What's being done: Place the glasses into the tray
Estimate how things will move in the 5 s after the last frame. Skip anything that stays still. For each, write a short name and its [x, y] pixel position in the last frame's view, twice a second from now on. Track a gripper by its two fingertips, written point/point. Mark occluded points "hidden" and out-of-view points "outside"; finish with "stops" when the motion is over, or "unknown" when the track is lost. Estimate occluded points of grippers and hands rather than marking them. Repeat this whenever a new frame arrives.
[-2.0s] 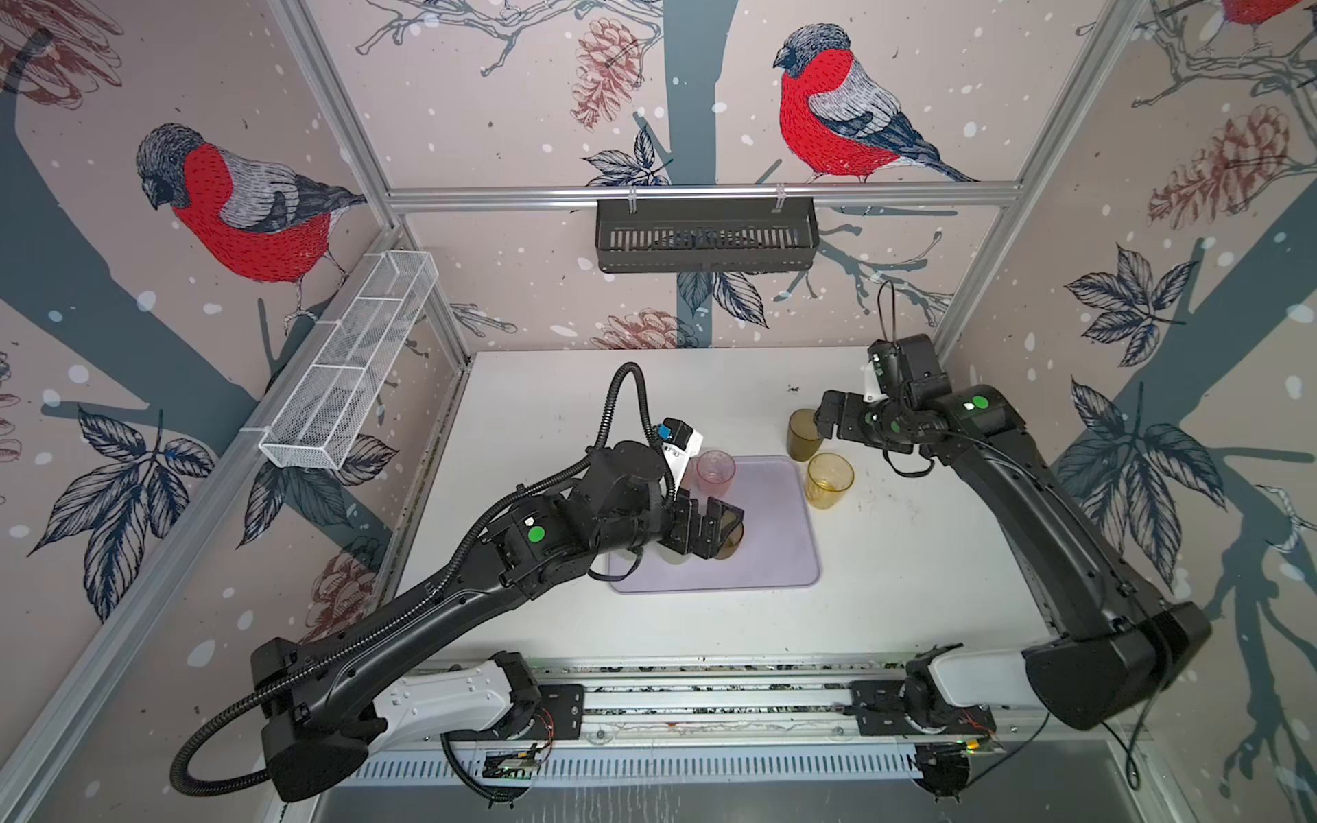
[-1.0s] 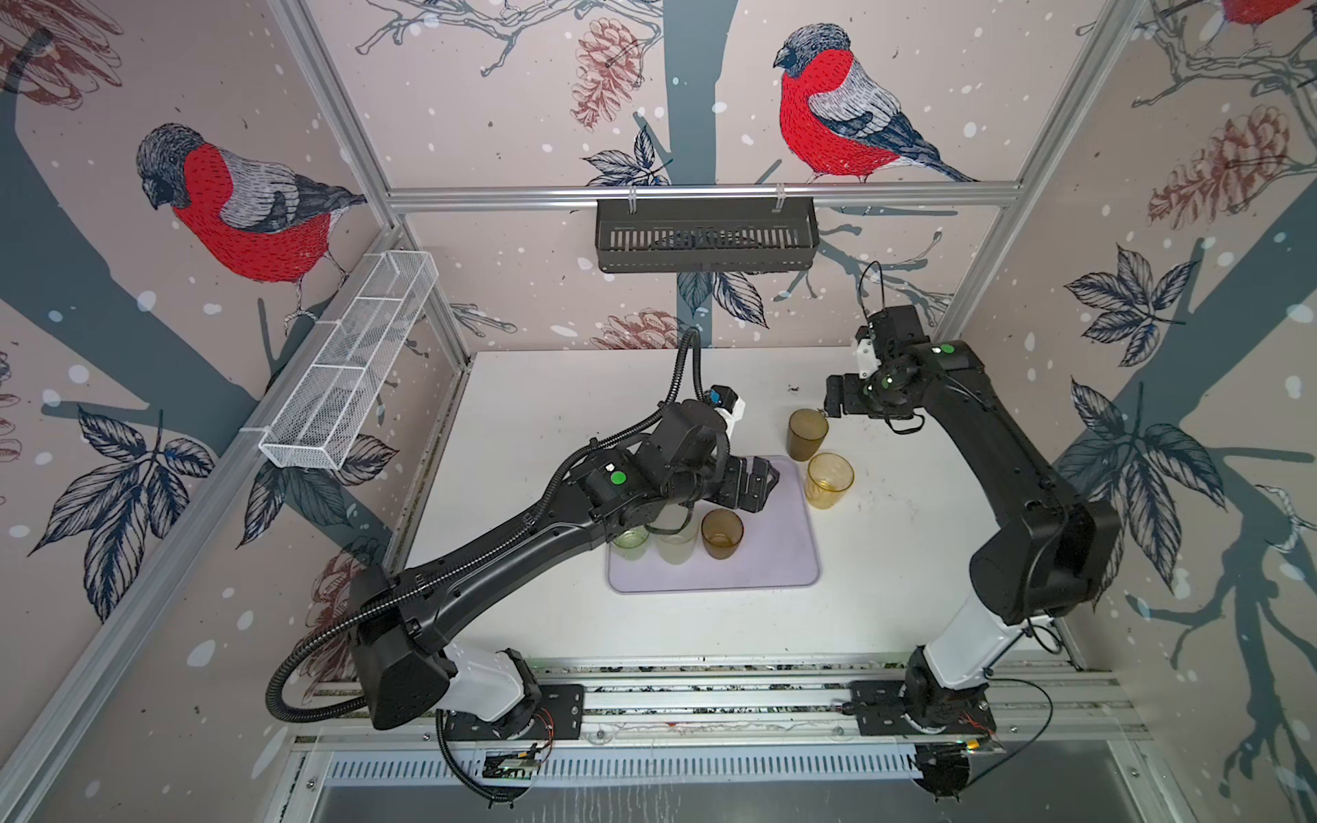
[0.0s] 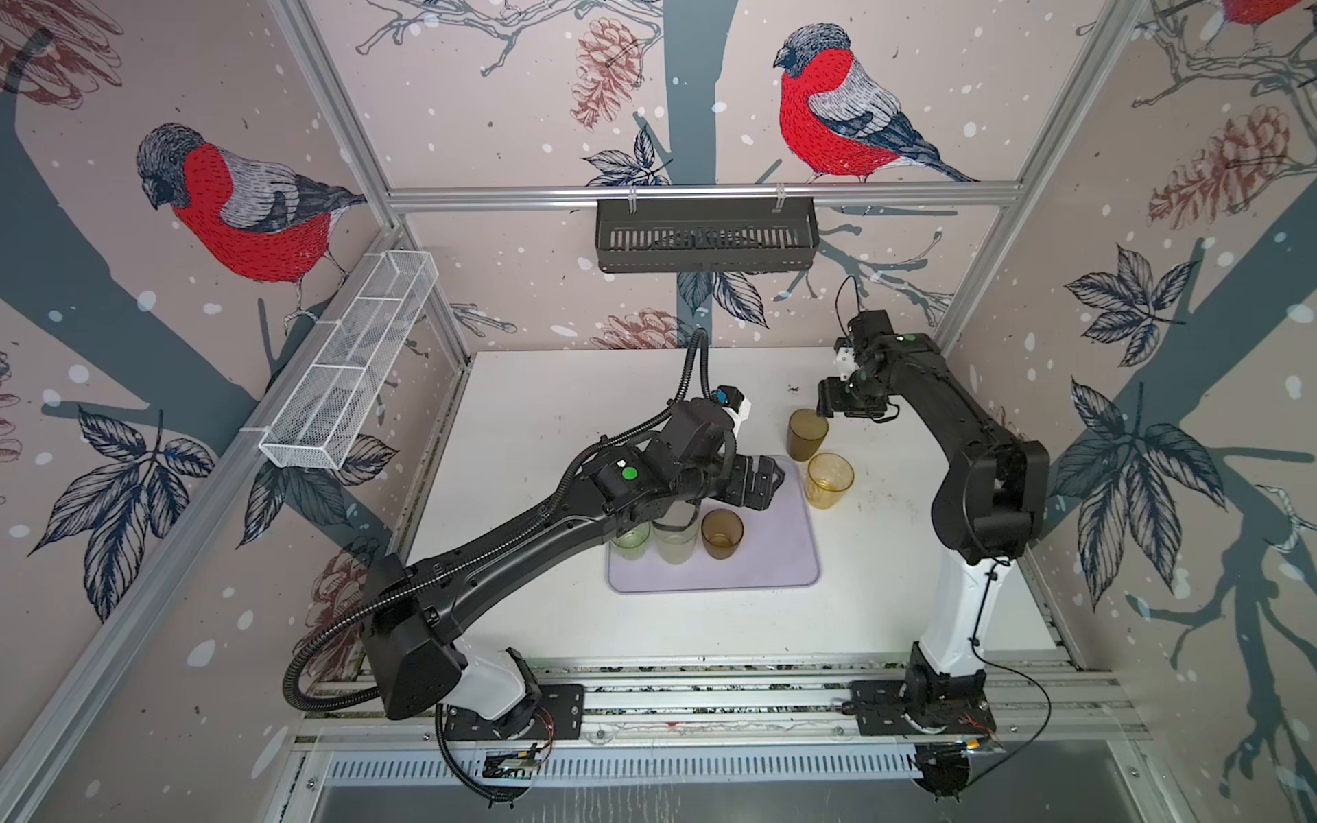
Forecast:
brown glass: [805, 434] [805, 434] [805, 434] [805, 434] [805, 434] [805, 434] [809, 426] [809, 418] [797, 429] [785, 441] [775, 451]
robot's right gripper: [817, 414]/[848, 414] [813, 421]/[833, 420] [816, 424]/[828, 424] [819, 425]/[826, 425] [820, 425]/[825, 424] [821, 425]/[824, 425] [824, 418]/[827, 418] [825, 409]/[828, 409] [813, 417]/[815, 416] [804, 432]/[806, 432] [790, 442]/[793, 441]

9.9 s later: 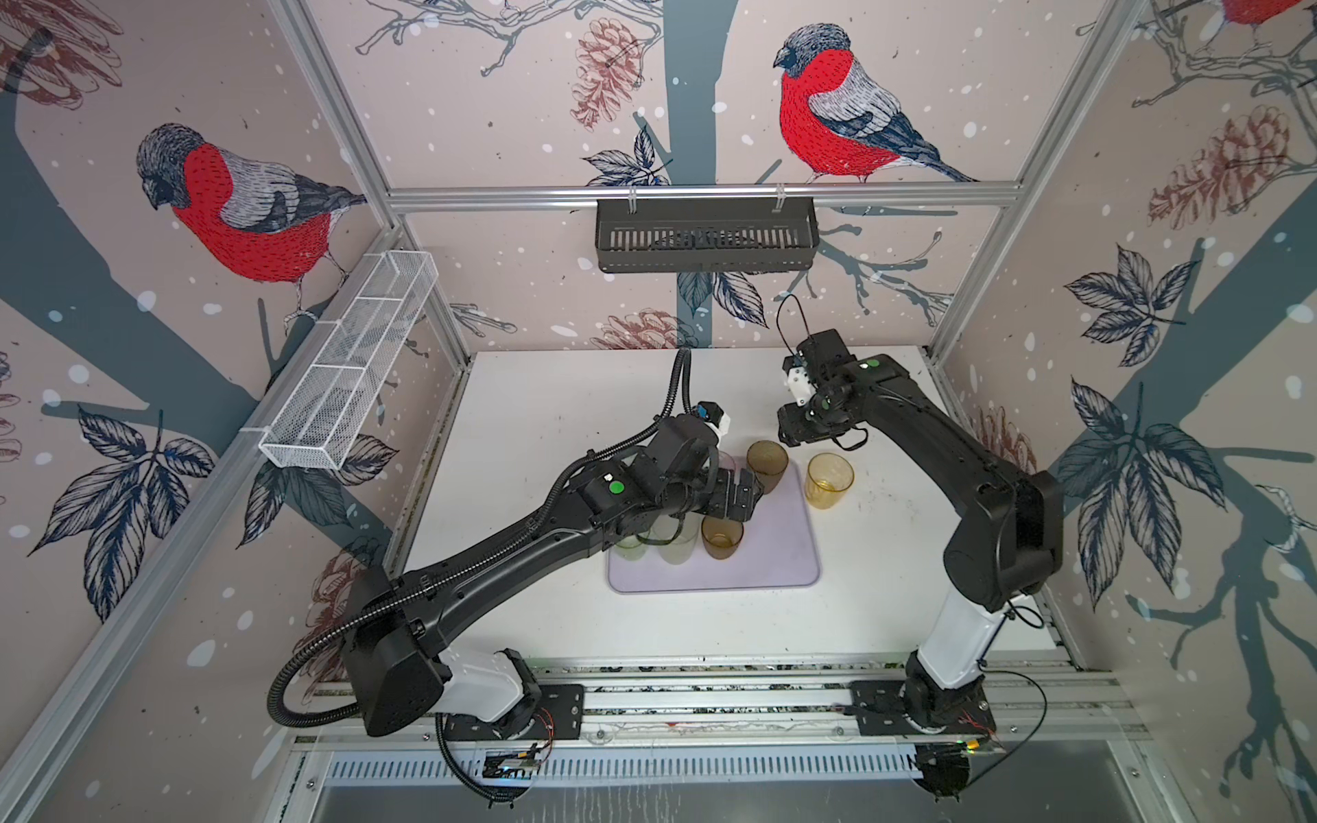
robot's right gripper: [780, 437]/[807, 432] [796, 432]/[828, 428] [823, 438]/[855, 438] [833, 451]/[872, 454] [838, 458]/[879, 465] [837, 470]/[872, 475] [838, 473]/[864, 477] [835, 475]/[854, 478] stops

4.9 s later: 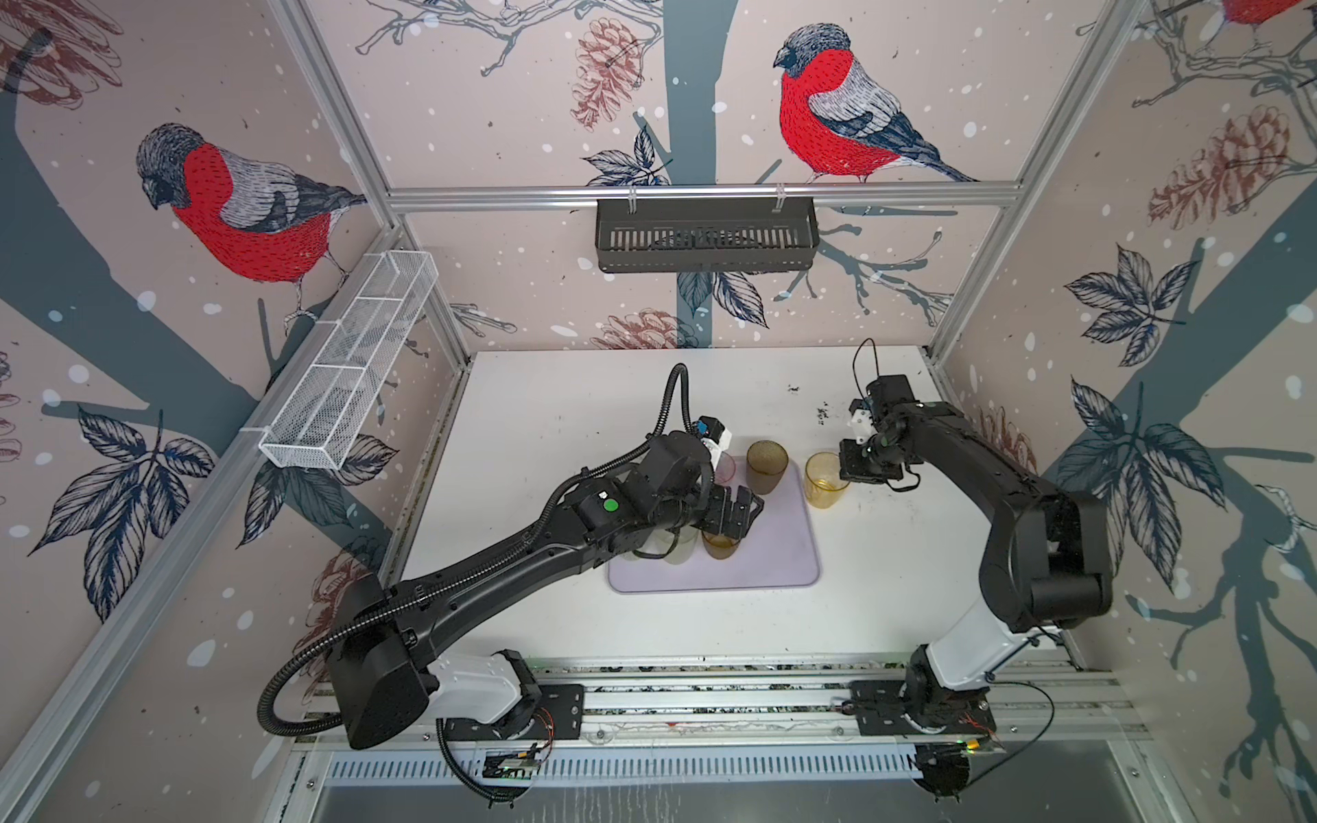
yellow glass: [825, 479] [825, 479] [827, 479] [829, 478] [828, 473] [828, 467] [827, 467] [823, 481] [817, 495] [809, 502] [803, 504]
robot's left gripper: [712, 489]/[762, 506] [711, 489]/[760, 505] [711, 488]/[760, 504] [711, 488]/[760, 504] [711, 488]/[761, 504] [712, 488]/[761, 504] [711, 487]/[761, 503] [704, 498]/[752, 520] [708, 525]/[754, 557] [698, 536]/[744, 567] [692, 538]/[738, 569]
robot's right gripper: [840, 477]/[849, 477] [841, 477]/[848, 477] [845, 477]/[849, 477] [847, 476]/[850, 476] [846, 472]/[849, 472] [848, 465]/[851, 465] [847, 464]/[850, 464] [843, 479]/[846, 479] [839, 494]/[842, 494] [831, 498]/[834, 498] [824, 501]/[827, 500]

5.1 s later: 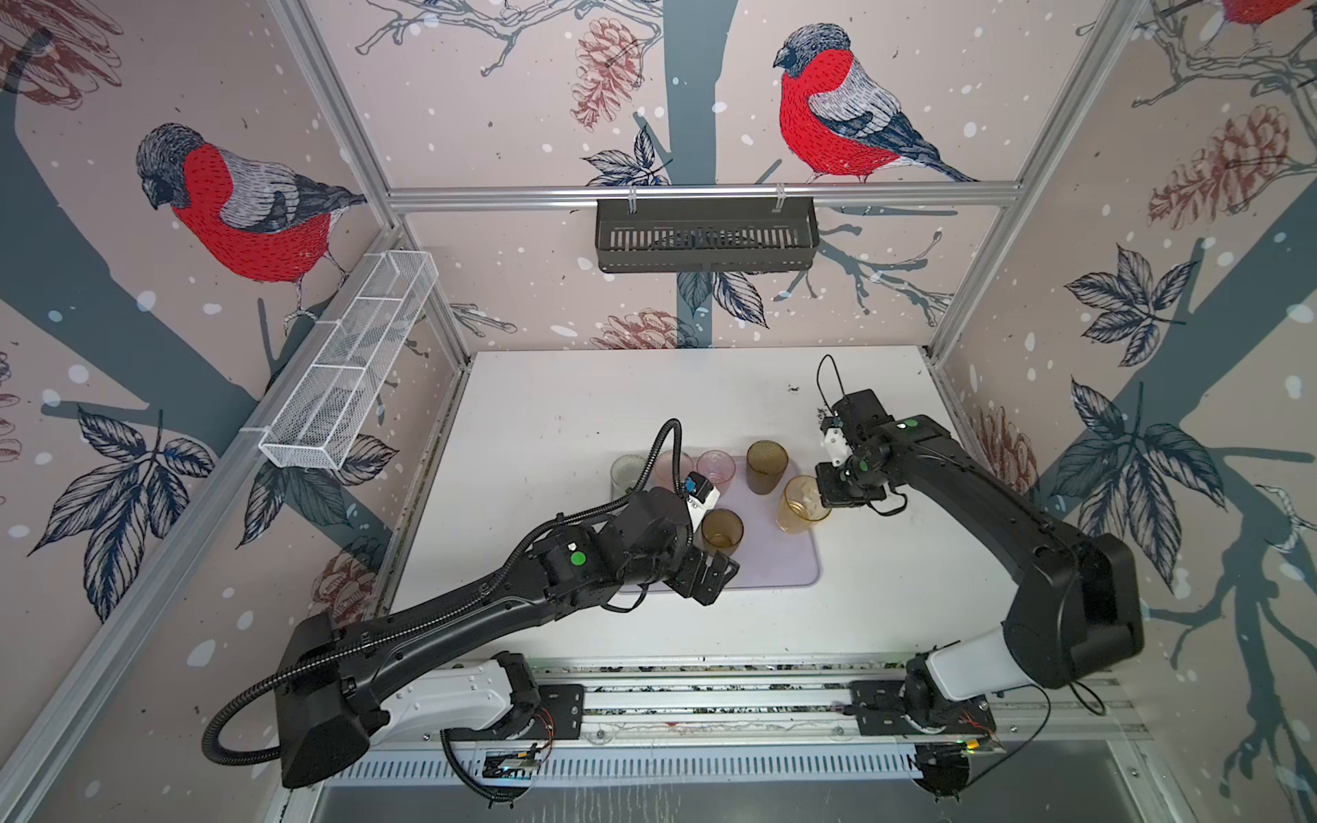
yellow glass: [803, 504] [796, 514] [788, 514] [785, 520] [781, 526] stops
robot's left gripper: [691, 538]/[737, 568] [675, 545]/[722, 574] [664, 546]/[712, 572] [662, 546]/[710, 572] [662, 545]/[710, 571] [660, 545]/[708, 570] [658, 544]/[706, 569] [658, 544]/[705, 570] [657, 545]/[705, 569] [657, 545]/[704, 570] [641, 536]/[691, 553]
robot's right gripper: [823, 500]/[826, 500] [818, 511]/[821, 511] [805, 512]/[808, 511] [799, 514]/[802, 514] [797, 520]/[800, 519] [796, 525]/[799, 525] [796, 526]/[799, 525] [795, 525]/[799, 524] [794, 526]/[799, 525] [790, 524]/[803, 521] [795, 501]/[811, 498]

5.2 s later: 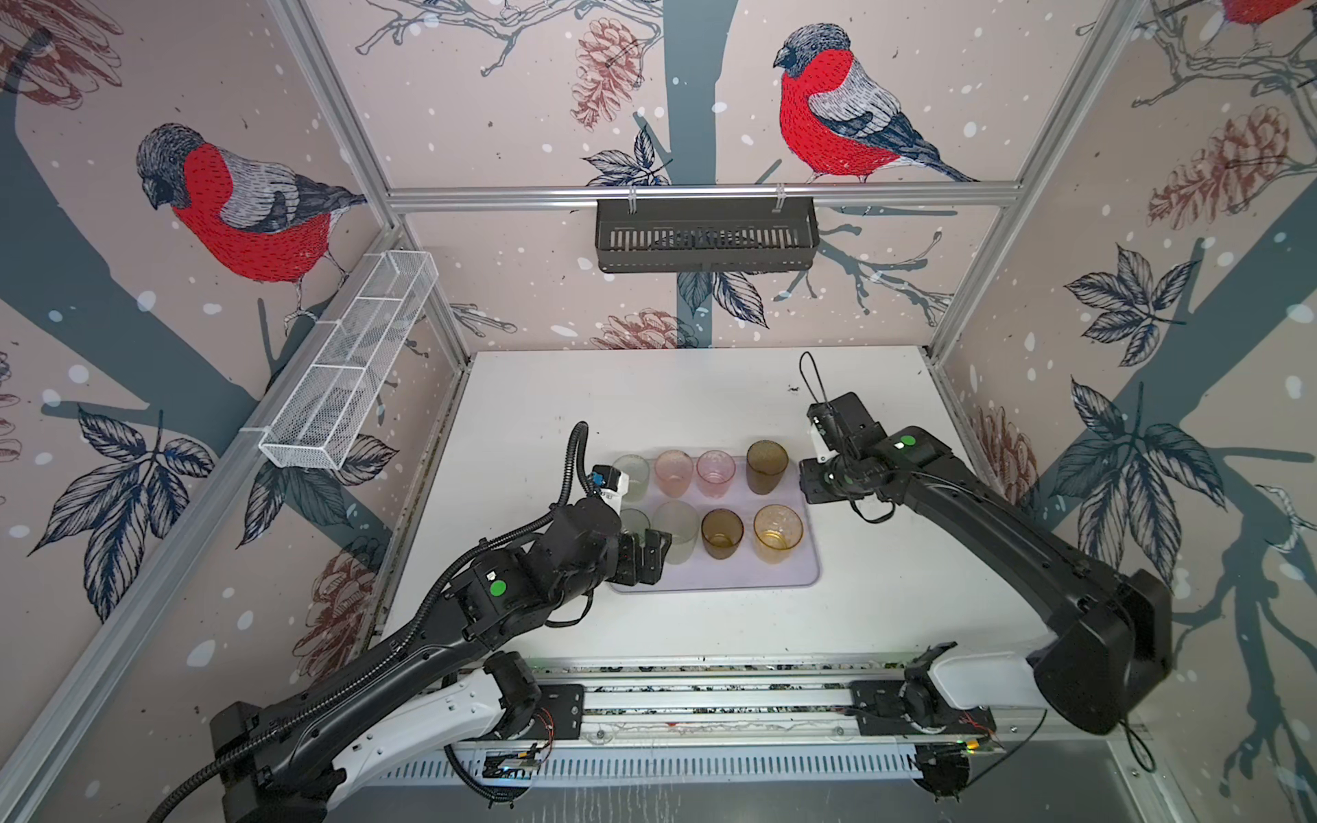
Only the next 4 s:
robot's left gripper: [616, 530]/[669, 538] [583, 523]/[639, 524] [530, 517]/[588, 502] [486, 518]/[544, 494] [475, 513]/[531, 487] [470, 516]/[524, 496] [480, 505]/[532, 488] [487, 473]/[537, 457] [490, 469]/[541, 455]
robot's right gripper: [802, 485]/[823, 482] [831, 450]/[869, 452] [850, 430]/[903, 435] [874, 425]/[929, 436] [910, 432]/[962, 456] [912, 475]/[968, 495] [893, 478]/[946, 493] [879, 458]/[931, 469] [871, 459]/[923, 468]

